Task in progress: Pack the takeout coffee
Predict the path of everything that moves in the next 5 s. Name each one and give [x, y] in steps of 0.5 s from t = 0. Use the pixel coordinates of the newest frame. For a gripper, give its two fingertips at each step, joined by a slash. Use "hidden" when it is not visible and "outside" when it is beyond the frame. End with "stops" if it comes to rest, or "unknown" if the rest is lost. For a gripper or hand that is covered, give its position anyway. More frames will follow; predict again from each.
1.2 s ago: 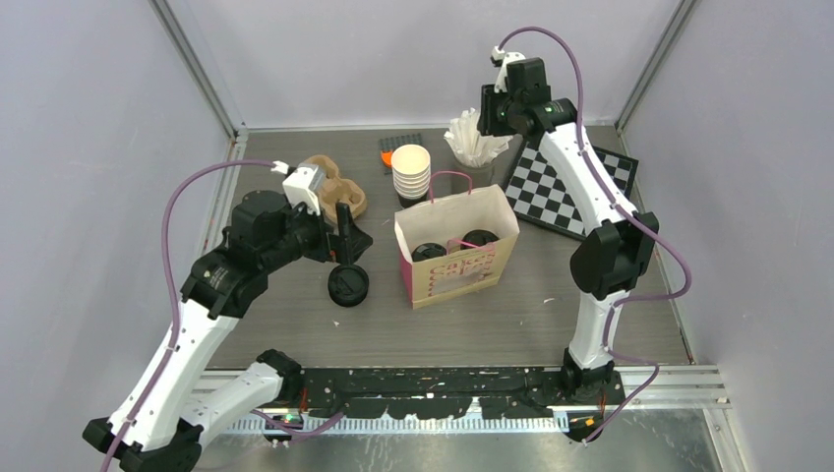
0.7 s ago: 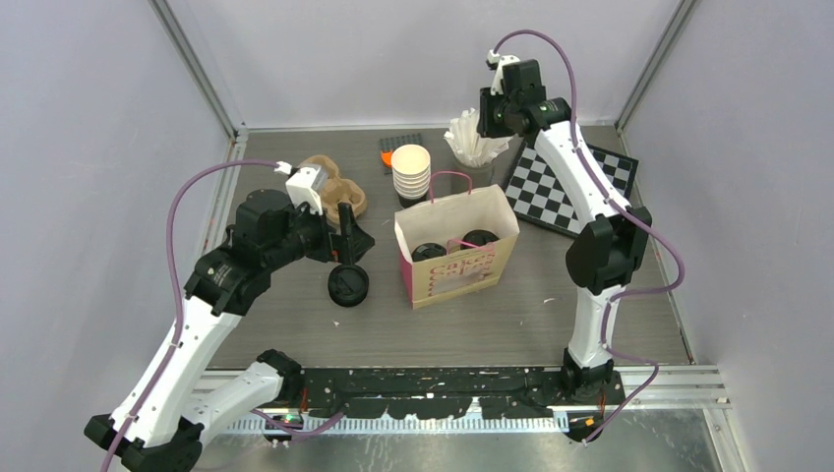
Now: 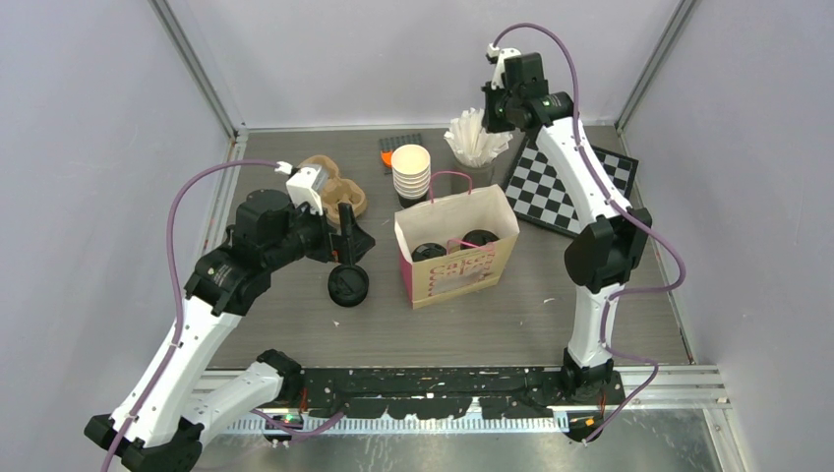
white wrapped straw: [485, 149] [494, 128] [510, 149] [520, 186] [480, 205] [462, 217] [468, 229] stops
robot's left gripper: [337, 230]/[373, 238] [340, 232]/[376, 239] [338, 225]/[375, 231] [339, 219]/[376, 224] [340, 215]/[378, 221] [338, 215]/[376, 221] [331, 219]/[369, 226] [329, 226]/[367, 233] [326, 230]/[363, 236] stops
robot's right gripper: [485, 124]/[485, 124] [509, 96]/[509, 96] [574, 102]/[574, 102] [568, 163]/[568, 163] [514, 172]/[514, 172] [493, 190]/[494, 191] [496, 147]/[512, 149] [484, 141]/[493, 138] [482, 138]/[491, 134] [479, 147]/[486, 144] [483, 133]/[483, 133]

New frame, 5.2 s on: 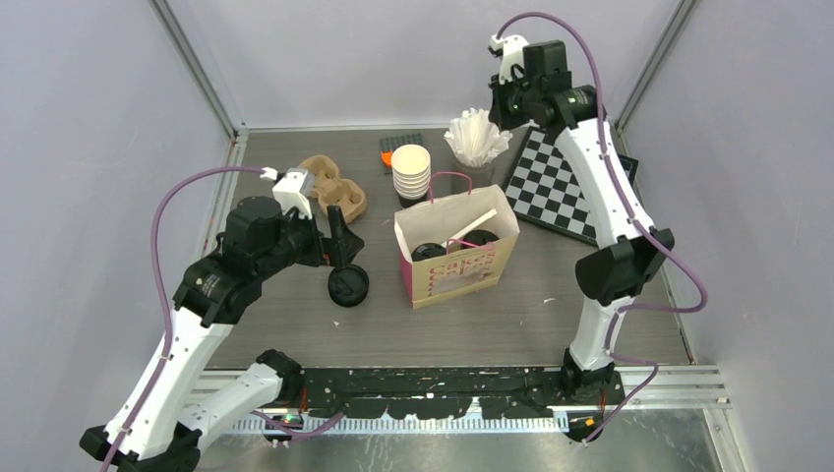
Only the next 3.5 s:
white wrapped straw: [489, 146] [518, 120] [544, 136] [533, 188] [508, 212] [465, 211] [465, 225] [467, 228]
robot's left gripper: [324, 235]/[362, 240] [334, 232]/[371, 238] [342, 229]/[378, 234] [344, 224]/[379, 229] [342, 223]/[378, 229] [339, 224]/[374, 230] [333, 213]/[370, 218] [322, 185]/[363, 189]
robot's right gripper: [491, 118]/[491, 118] [536, 82]/[536, 82] [586, 135]/[586, 135] [579, 180]/[579, 180] [562, 197]/[562, 197] [508, 189]/[508, 189] [502, 174]/[533, 191] [558, 184]/[601, 199]

